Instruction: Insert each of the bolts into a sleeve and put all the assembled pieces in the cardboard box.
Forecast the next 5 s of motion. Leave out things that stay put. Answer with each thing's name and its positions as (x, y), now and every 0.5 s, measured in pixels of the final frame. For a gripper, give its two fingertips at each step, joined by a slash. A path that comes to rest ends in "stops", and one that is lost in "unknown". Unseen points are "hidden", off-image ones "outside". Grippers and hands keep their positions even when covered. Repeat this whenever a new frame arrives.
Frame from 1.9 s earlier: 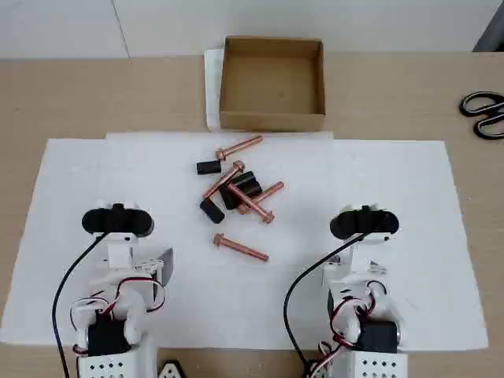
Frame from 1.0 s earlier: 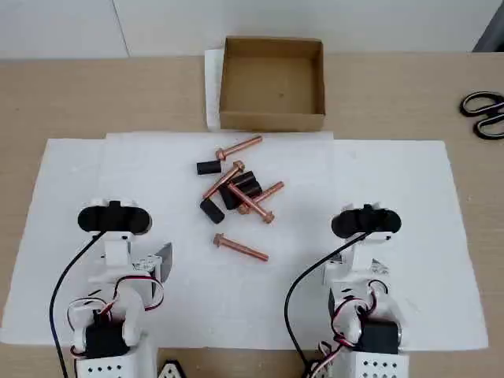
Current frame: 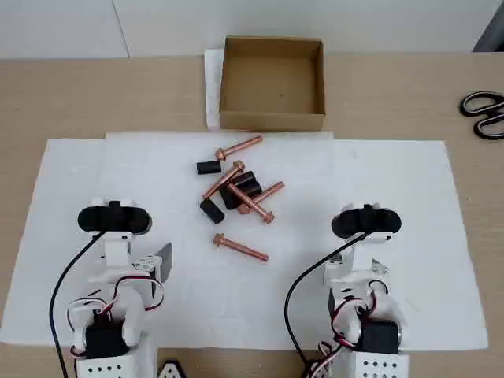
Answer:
left gripper: (131, 243)/(171, 243) (131, 243)/(171, 243) (131, 243)/(171, 243) (128, 239)/(169, 238) (124, 234)/(166, 232) (113, 225)/(157, 222) (73, 199)/(123, 194) (45, 189)/(98, 180) (50, 197)/(102, 185) (75, 196)/(126, 188) (101, 195)/(149, 192)
right gripper: (338, 252)/(375, 255) (338, 252)/(375, 255) (338, 252)/(375, 255) (344, 247)/(382, 251) (351, 241)/(392, 245) (366, 230)/(409, 230) (409, 201)/(457, 181) (386, 183)/(436, 158) (309, 185)/(356, 172) (302, 191)/(346, 178) (294, 197)/(335, 185)

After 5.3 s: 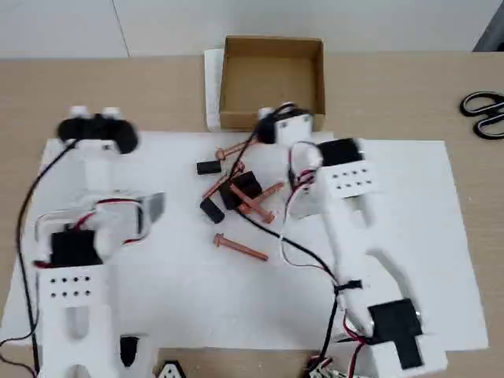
black sleeve: (212, 210) (212, 210) (212, 210) (212, 213) (213, 215) hidden hidden (345, 163) (356, 177) stops
copper bolt: (261, 198) (261, 198) (261, 198) (261, 198) (269, 205) hidden hidden (285, 214) stops
left gripper: (117, 195)/(164, 194) (58, 220)/(103, 208) (40, 241)/(81, 225) (39, 244)/(80, 228) (39, 244)/(80, 228) (48, 239)/(89, 226) (71, 228)/(113, 220) (140, 202)/(184, 205) (188, 219)/(231, 226) (209, 236)/(253, 235) (212, 245)/(254, 240)
right gripper: (290, 200)/(329, 189) (230, 198)/(265, 182) (196, 211)/(230, 192) (197, 219)/(226, 201) (204, 220)/(222, 208) (222, 191)/(238, 182) (257, 161)/(274, 155) (336, 161)/(353, 160) (347, 175)/(365, 175) stops

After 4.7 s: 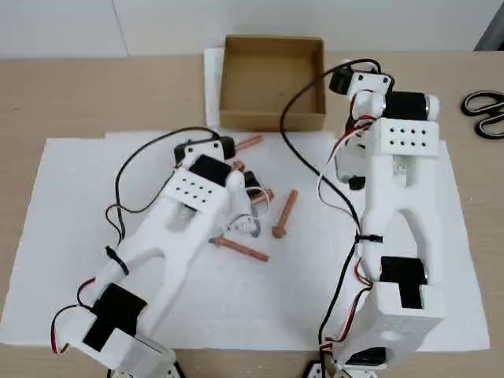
black sleeve: (357, 178) (357, 178) (357, 178) (357, 178) (357, 178) (357, 178) (357, 178) (357, 178) (356, 177) (348, 157) hidden
copper bolt: (240, 247) (240, 247) (237, 258) (228, 258) (203, 241) (179, 228) (160, 218) (161, 219) (160, 218) (156, 198) (154, 185)
left gripper: (212, 240)/(256, 235) (212, 249)/(253, 243) (219, 247)/(238, 245) (218, 246)/(232, 246) (202, 228)/(215, 232) (177, 215)/(191, 219) (158, 205)/(171, 209) (160, 207)/(172, 211) (159, 207)/(171, 210) (155, 189)/(168, 194) (152, 178)/(165, 182)
right gripper: (348, 176)/(365, 176) (348, 176)/(365, 176) (348, 176)/(365, 176) (348, 176)/(365, 176) (348, 176)/(365, 176) (348, 176)/(365, 176) (348, 176)/(365, 176) (348, 175)/(365, 175) (347, 174)/(364, 174) (339, 158)/(357, 156) (328, 166)/(346, 160)

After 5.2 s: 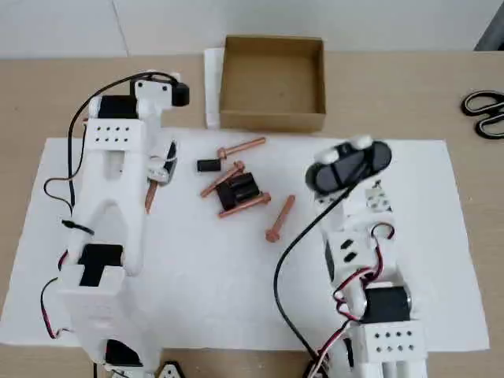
black sleeve: hidden hidden (295, 193) (281, 197) (275, 202) (267, 212) (258, 221) (252, 227) stops
copper bolt: (154, 184) (157, 148) (160, 111) (157, 137) (199, 162) (220, 173) (232, 180) (238, 182) (240, 187) (242, 198) (244, 207)
left gripper: (152, 178)/(165, 182) (152, 140)/(169, 141) (153, 102)/(172, 100) (146, 129)/(167, 126) (191, 153)/(209, 155) (212, 165)/(230, 167) (223, 171)/(242, 172) (229, 170)/(248, 173) (231, 176)/(250, 178) (233, 188)/(251, 191) (234, 199)/(252, 202)
right gripper: (324, 178)/(341, 171) (305, 184)/(324, 177) (286, 190)/(307, 184) (270, 196)/(291, 189) (264, 202)/(284, 195) (256, 213)/(276, 205) (247, 225)/(267, 215) (241, 234)/(259, 221) stops

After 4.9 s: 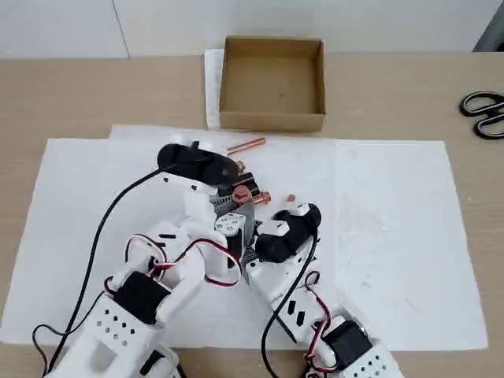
black sleeve: (249, 228) (249, 227) (248, 225) (262, 220) (281, 197) (306, 105) (288, 65) (288, 87) (288, 96) (289, 101) (290, 102)
copper bolt: (243, 206) (245, 212) (247, 218) (261, 216) (276, 213) hidden hidden (287, 85) (288, 94) (289, 99) (290, 100)
left gripper: (234, 198)/(251, 201) (234, 203)/(256, 208) (234, 209)/(260, 216) (175, 187)/(212, 191) (109, 172)/(156, 170) (72, 206)/(120, 200) (72, 206)/(121, 200) (72, 206)/(121, 200) (72, 206)/(121, 200) (91, 206)/(138, 204) (131, 208)/(175, 214)
right gripper: (239, 235)/(257, 223) (239, 235)/(257, 223) (239, 234)/(257, 222) (252, 226)/(271, 216) (271, 199)/(290, 192) (298, 107)/(316, 101) (280, 69)/(298, 66) (280, 88)/(299, 85) (283, 85)/(312, 81) (291, 83)/(329, 79) (306, 99)/(353, 92)

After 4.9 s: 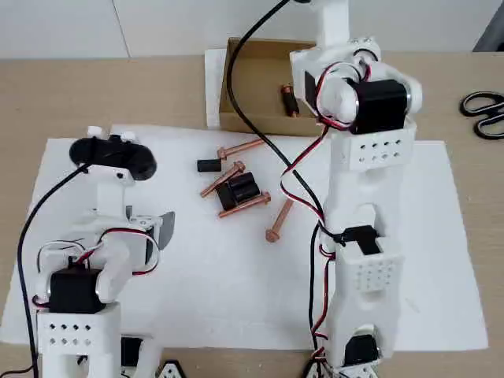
copper bolt: (246, 205) (246, 205) (246, 205) (246, 205) (246, 205) (246, 205) hidden hidden hidden (249, 199) (208, 180)
left gripper: (129, 206)/(174, 212) (136, 214)/(179, 220) (142, 208)/(186, 213) (199, 204)/(237, 222) (221, 203)/(257, 223) (229, 203)/(264, 225) (233, 202)/(265, 222) (241, 200)/(266, 216) (249, 197)/(266, 210) (252, 189)/(263, 198) (209, 172)/(221, 181)
right gripper: (302, 85)/(349, 79) (319, 154)/(371, 147) (340, 203)/(393, 198) (367, 206)/(420, 205) (370, 204)/(422, 203) (370, 204)/(422, 203) (370, 204)/(422, 203) (368, 203)/(420, 203) stops

